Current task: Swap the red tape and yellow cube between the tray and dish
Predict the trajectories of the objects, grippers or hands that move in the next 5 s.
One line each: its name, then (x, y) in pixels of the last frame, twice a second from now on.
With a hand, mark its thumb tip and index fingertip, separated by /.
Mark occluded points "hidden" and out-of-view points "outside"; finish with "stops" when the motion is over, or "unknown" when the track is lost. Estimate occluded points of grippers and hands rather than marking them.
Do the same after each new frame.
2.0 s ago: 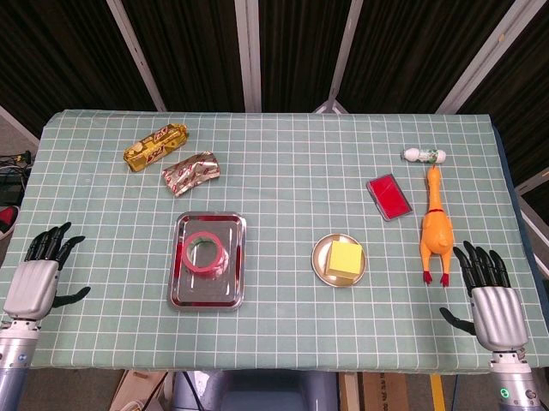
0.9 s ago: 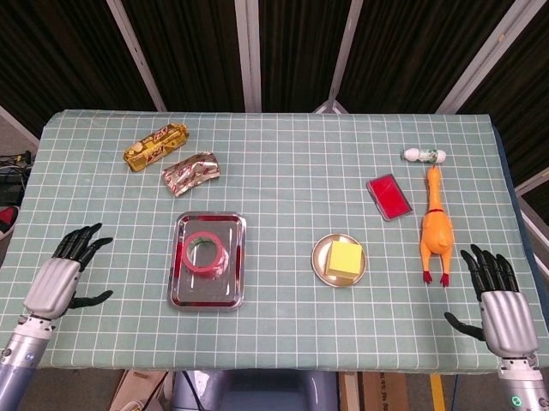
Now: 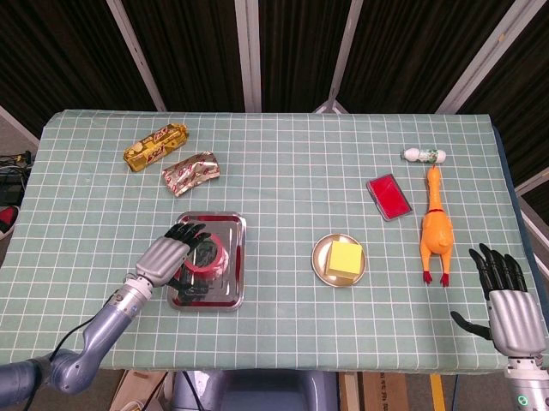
red tape roll: (203, 253) (203, 253) (202, 253) (215, 236) (262, 225) (280, 232) stops
yellow cube: (344, 259) (344, 259) (344, 259) (344, 259) (344, 259) (344, 259) (344, 259) (344, 259) (343, 259) (340, 257) (324, 261)
left robot hand: (191, 286)/(210, 235) (207, 283)/(226, 234) (203, 274)/(219, 235) (215, 258)/(230, 216) (264, 246)/(279, 206) (287, 244)/(297, 196) (204, 241)/(207, 187) (93, 277)/(77, 226) (99, 276)/(86, 225) (98, 272)/(82, 223) (97, 270)/(80, 223)
right robot hand: (451, 313)/(470, 249) (458, 309)/(481, 247) (456, 308)/(479, 247) (456, 307)/(479, 246) (460, 305)/(484, 243) (457, 309)/(480, 247) (449, 311)/(468, 248) (385, 298)/(385, 235) (346, 281)/(343, 223) (337, 273)/(335, 219) (320, 278)/(316, 227)

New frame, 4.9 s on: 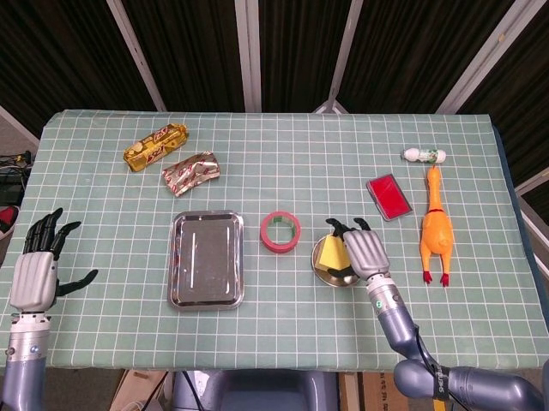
red tape roll: (280, 232) (280, 232) (280, 232) (280, 232) (280, 232) (280, 232) (280, 232) (277, 233) (300, 225) (327, 240) (341, 252)
yellow cube: (333, 254) (288, 289) (276, 293) stops
left robot hand: (97, 271)/(80, 223) (96, 270)/(81, 223) (91, 267)/(74, 220) (89, 267)/(72, 219) (85, 263)/(64, 217) (84, 264)/(64, 217) (84, 263)/(63, 217) (81, 261)/(60, 216) (82, 261)/(61, 216) (85, 264)/(64, 218) (86, 265)/(66, 219)
right robot hand: (329, 271)/(327, 220) (286, 308)/(274, 256) (285, 309)/(270, 252) (303, 298)/(287, 238) (295, 256)/(287, 198) (281, 258)/(272, 203) (276, 261)/(268, 210) (274, 256)/(268, 211) (295, 248)/(290, 201) (321, 264)/(317, 217) (337, 275)/(332, 224)

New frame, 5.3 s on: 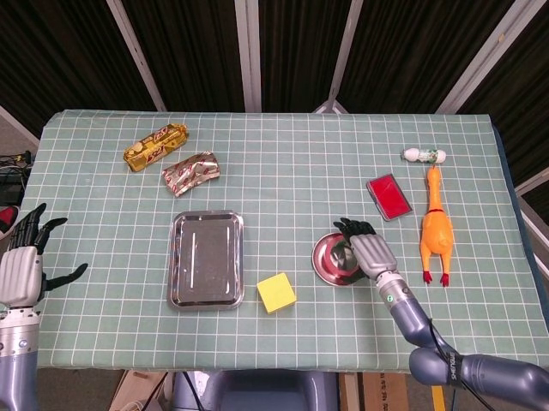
yellow cube: (276, 293) (276, 293) (276, 293) (276, 293) (276, 293) (276, 293) (278, 293) (249, 272) (200, 262) (193, 261) (194, 262)
left robot hand: (87, 265)/(67, 219) (98, 269)/(85, 221) (140, 275)/(152, 226) (194, 286)/(227, 244) (240, 304)/(280, 272) (263, 317)/(305, 288) (269, 313)/(302, 292) (240, 290)/(270, 267) (190, 277)/(214, 249) (185, 273)/(206, 241) (145, 282)/(156, 235)
right robot hand: (341, 278)/(335, 223) (383, 281)/(383, 222) (430, 302)/(443, 241) (449, 317)/(471, 256) (463, 314)/(491, 254) (462, 313)/(492, 254) (462, 311)/(494, 253) (460, 311)/(492, 253) (457, 311)/(489, 253) (458, 311)/(491, 253) (455, 313)/(485, 254)

